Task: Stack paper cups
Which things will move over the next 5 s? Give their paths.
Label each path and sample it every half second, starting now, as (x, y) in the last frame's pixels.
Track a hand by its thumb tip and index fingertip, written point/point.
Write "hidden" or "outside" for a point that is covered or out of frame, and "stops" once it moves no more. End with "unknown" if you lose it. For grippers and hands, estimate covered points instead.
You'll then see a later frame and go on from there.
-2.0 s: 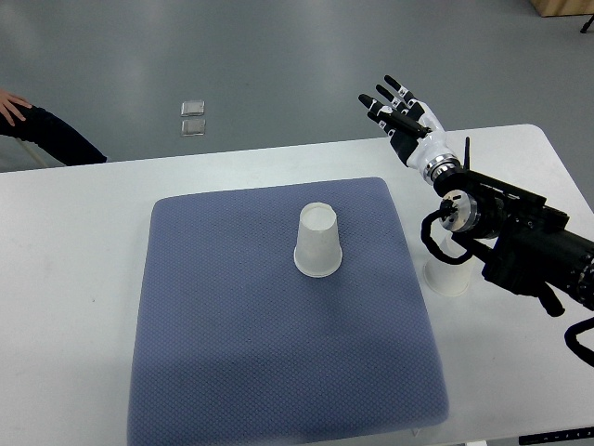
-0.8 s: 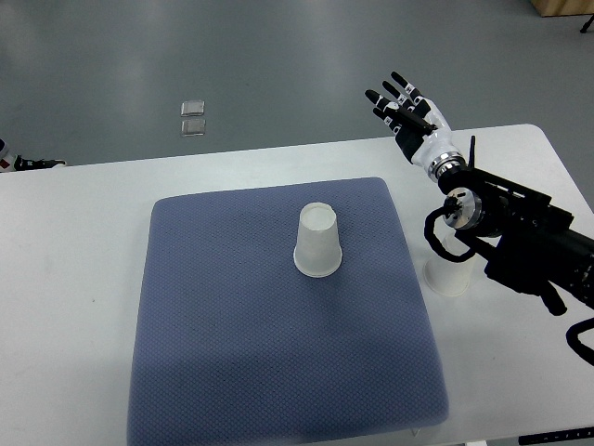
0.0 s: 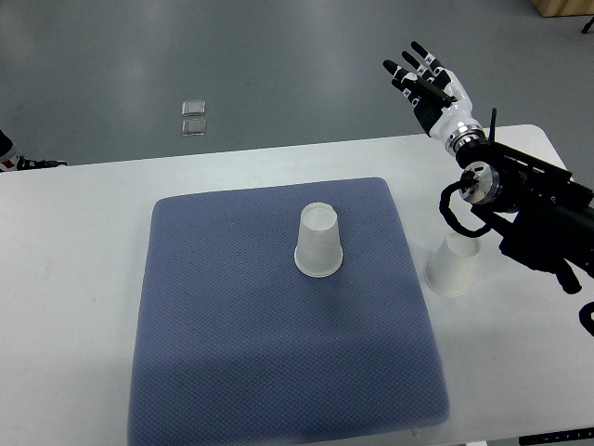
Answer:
black and white robot hand: (384, 63)/(413, 43) (423, 20)/(451, 0) (453, 47)/(455, 1) (487, 136)/(443, 80) (499, 215)/(434, 174) (495, 254)/(432, 214) (483, 268)/(424, 229) (474, 274)/(418, 234) (466, 276)/(418, 241) (459, 277)/(421, 250) (452, 278)/(424, 259)

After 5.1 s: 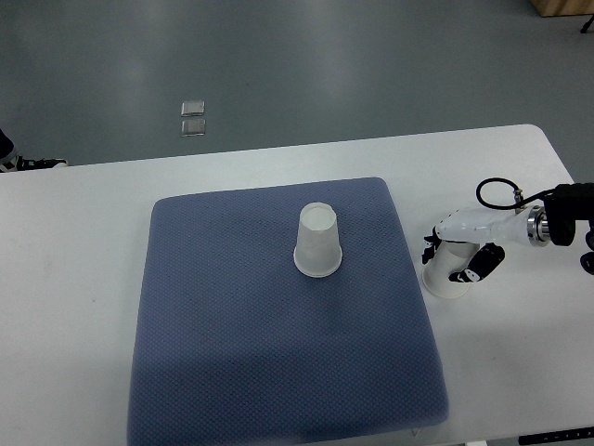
white paper cup: (450, 266) (452, 263) (446, 228) (430, 188) (378, 172) (325, 191) (315, 200) (315, 207) (319, 216) (309, 224) (311, 237)
black and white robot hand: (450, 278)/(424, 261) (451, 274)/(427, 259) (445, 240)/(421, 225) (430, 201)/(405, 187) (381, 182)/(352, 173) (327, 202)/(298, 194) (316, 212)/(288, 205) (315, 219)/(289, 211) (319, 227)/(293, 218) (309, 235)/(277, 223) (321, 238)/(265, 211)

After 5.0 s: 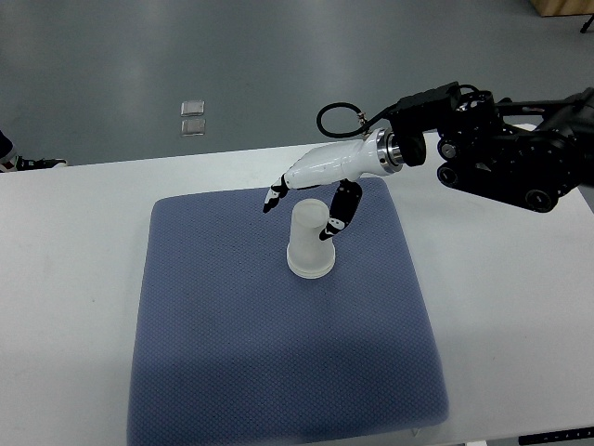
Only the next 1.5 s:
black and white robot hand: (321, 238)/(265, 211) (304, 164)/(247, 111) (319, 70)/(321, 11) (359, 93)/(381, 61)

